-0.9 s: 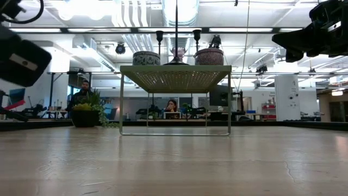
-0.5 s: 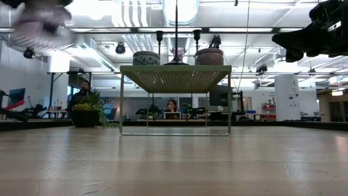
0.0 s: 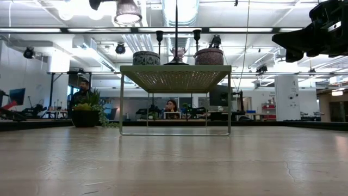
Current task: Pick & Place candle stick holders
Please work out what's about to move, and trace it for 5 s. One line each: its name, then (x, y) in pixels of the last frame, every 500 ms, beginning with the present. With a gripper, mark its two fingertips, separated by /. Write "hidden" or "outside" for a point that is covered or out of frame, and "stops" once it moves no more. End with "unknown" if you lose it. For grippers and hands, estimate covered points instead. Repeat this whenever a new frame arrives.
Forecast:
pink glass candlestick holder: (128, 10) (143, 36) (151, 52) (153, 58) (154, 60) (154, 62) stops
robot's left gripper: outside (149, 23)/(154, 18) (158, 42)/(164, 39) (162, 51)/(168, 48) (162, 54)/(168, 51) (163, 58)/(168, 54) (165, 62)/(170, 58) (164, 63)/(169, 60) (163, 65)/(170, 60) (162, 58)/(170, 50) (157, 29)/(163, 18)

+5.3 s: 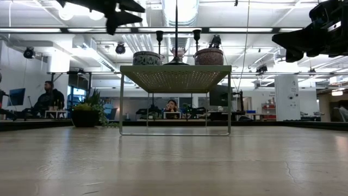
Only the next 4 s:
robot's left gripper: (142, 15)/(144, 5) (118, 0)/outside (106, 5)/(106, 5) (88, 18)/(88, 18) (86, 48)/(86, 48) (87, 51)/(86, 51) stops

